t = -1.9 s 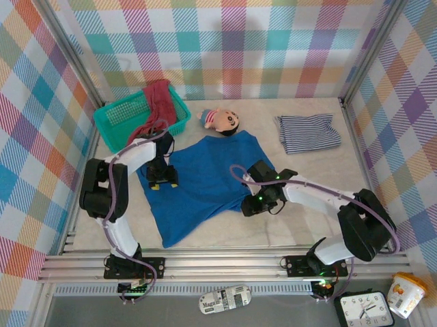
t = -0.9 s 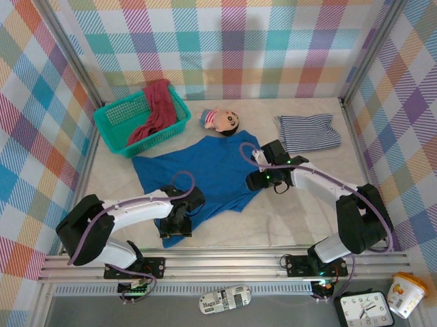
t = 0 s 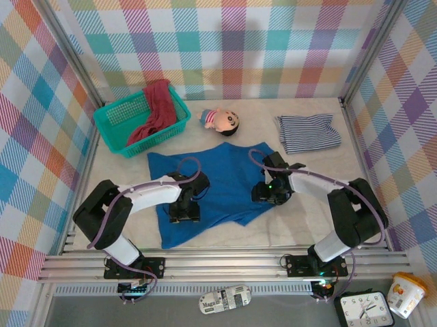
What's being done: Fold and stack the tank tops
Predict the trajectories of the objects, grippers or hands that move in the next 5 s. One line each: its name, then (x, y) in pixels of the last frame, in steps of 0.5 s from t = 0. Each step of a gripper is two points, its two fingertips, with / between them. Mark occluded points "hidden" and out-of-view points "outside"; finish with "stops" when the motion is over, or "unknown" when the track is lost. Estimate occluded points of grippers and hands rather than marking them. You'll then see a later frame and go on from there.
blue tank top: (210, 191) (223, 199) (229, 203) (229, 203) (229, 203) (229, 203) (229, 203) (229, 203) (230, 206) (230, 209) (230, 211)
robot's left gripper: (179, 221)/(193, 220) (182, 231)/(196, 232) (168, 176)/(182, 175) (166, 159)/(178, 163) (166, 154)/(175, 160) (172, 157)/(176, 159) (174, 158)/(174, 158) (172, 160)/(172, 160) (170, 173)/(171, 173) (170, 192)/(170, 192) (166, 194)/(166, 194)
robot's right gripper: (255, 199)/(268, 201) (277, 213)/(292, 218) (250, 164)/(263, 159) (244, 159)/(252, 151) (242, 160)/(250, 152) (241, 161)/(247, 156) (244, 158)/(245, 158) (247, 156)/(247, 155) (249, 167)/(250, 166) (251, 189)/(252, 188) (252, 194)/(253, 192)

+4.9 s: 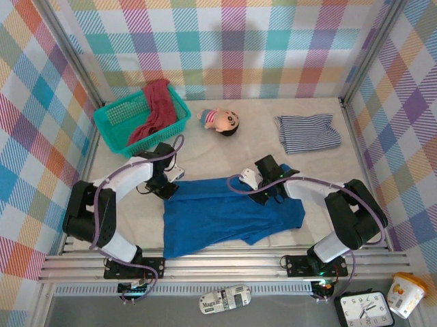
blue tank top: (230, 211) (230, 211) (230, 211) (230, 211) (230, 211) (230, 211) (230, 211) (231, 212) (231, 213) (232, 209) (230, 201)
robot's left gripper: (167, 196)/(167, 196) (164, 199)/(170, 202) (173, 181)/(184, 185) (180, 186)/(191, 189) (179, 188)/(190, 190) (177, 189)/(188, 191) (176, 191)/(188, 193) (170, 195)/(183, 196) (167, 197)/(179, 198) (171, 198)/(181, 198) (163, 190)/(173, 191)
robot's right gripper: (252, 194)/(253, 192) (253, 200)/(257, 193) (278, 172)/(292, 172) (281, 164)/(292, 168) (281, 166)/(288, 167) (289, 167)/(289, 167) (292, 183)/(293, 183) (290, 184)/(291, 184) (289, 193)/(289, 193) (296, 185)/(297, 186) (289, 176)/(292, 178)

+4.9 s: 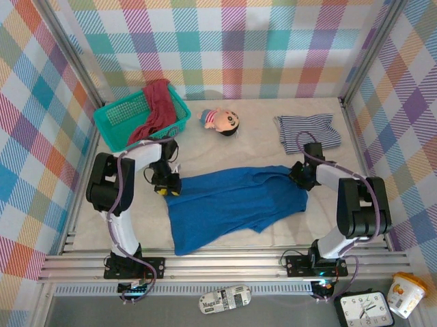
blue tank top: (233, 205) (218, 187) (218, 187) (218, 187) (218, 187) (217, 186) (219, 187) (222, 187) stops
robot's left gripper: (166, 194)/(175, 195) (154, 167)/(165, 170) (155, 199)/(169, 196) (155, 234)/(167, 224) (156, 231)/(162, 227) (157, 222)/(157, 222) (156, 213)/(156, 213) (158, 196)/(159, 196) (155, 197)/(157, 196) (146, 197)/(158, 191) (163, 207)/(175, 201)
robot's right gripper: (293, 178)/(295, 180) (273, 166)/(279, 170) (246, 172)/(257, 166) (236, 223)/(239, 210) (234, 215)/(236, 207) (237, 215)/(237, 215) (239, 218)/(239, 218) (240, 203)/(240, 203) (242, 199)/(242, 199) (253, 194)/(258, 186) (283, 224)/(288, 210)

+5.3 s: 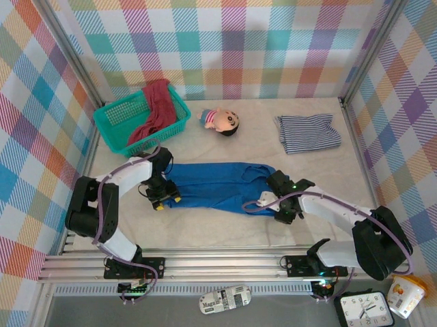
blue tank top: (224, 188) (222, 187) (223, 187) (223, 187) (223, 187) (222, 188) (218, 189) (214, 189) stops
robot's left gripper: (164, 207)/(176, 201) (160, 207)/(172, 202) (155, 205)/(166, 200) (151, 193)/(164, 188) (155, 179)/(166, 176) (155, 194)/(164, 191) (153, 209)/(166, 205) (150, 200)/(163, 196) (148, 204)/(159, 200) (151, 204)/(158, 201) (153, 203)/(158, 201)
robot's right gripper: (283, 217)/(286, 208) (281, 202)/(281, 201) (287, 205)/(288, 204) (287, 195)/(294, 189) (251, 196)/(261, 194) (254, 197)/(264, 196) (251, 179)/(260, 176) (240, 165)/(247, 161) (199, 196)/(206, 182) (180, 239)/(179, 221) (171, 236)/(170, 220)

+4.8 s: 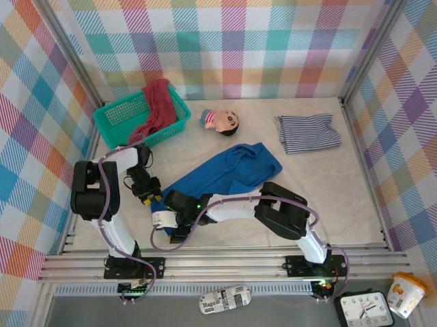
blue tank top: (214, 187) (214, 187) (221, 180) (227, 175) (229, 173) (229, 171) (229, 171) (231, 170) (236, 170) stops
robot's left gripper: (153, 203)/(158, 201) (154, 202)/(155, 201) (164, 184)/(164, 184) (196, 163)/(197, 162) (201, 157)/(202, 157) (200, 160)/(200, 159) (198, 162)/(199, 162) (207, 153)/(207, 153) (212, 153)/(220, 150) (200, 145)/(211, 143) (185, 163)/(196, 161)
robot's right gripper: (171, 239)/(169, 221) (172, 229)/(171, 224) (184, 209)/(186, 205) (217, 192)/(220, 190) (212, 198)/(219, 192) (204, 194)/(214, 187) (209, 190)/(210, 190) (222, 185)/(223, 185) (234, 188)/(236, 187) (239, 180)/(247, 177) (200, 201)/(208, 190)

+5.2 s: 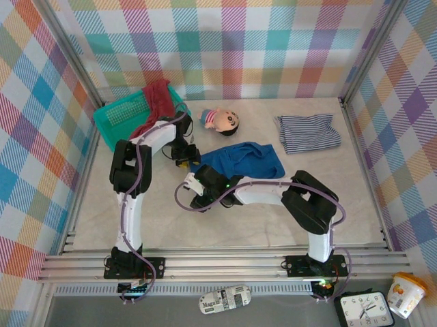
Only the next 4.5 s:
blue tank top: (236, 170) (236, 170) (229, 176) (222, 179) (225, 178) (227, 177) stops
robot's left gripper: (187, 166)/(197, 164) (192, 164)/(192, 163) (181, 166)/(181, 166) (174, 164)/(175, 164) (203, 149)/(203, 148) (217, 146)/(218, 146) (217, 141)/(226, 139) (203, 154)/(213, 152) (195, 170)/(205, 168) (199, 174)/(207, 171)
robot's right gripper: (194, 202)/(202, 189) (206, 199)/(208, 195) (203, 200)/(204, 199) (210, 197)/(210, 197) (235, 186)/(236, 186) (247, 180)/(248, 180) (252, 175)/(257, 177) (252, 182)/(262, 186) (242, 189)/(254, 194) (239, 186)/(246, 189)

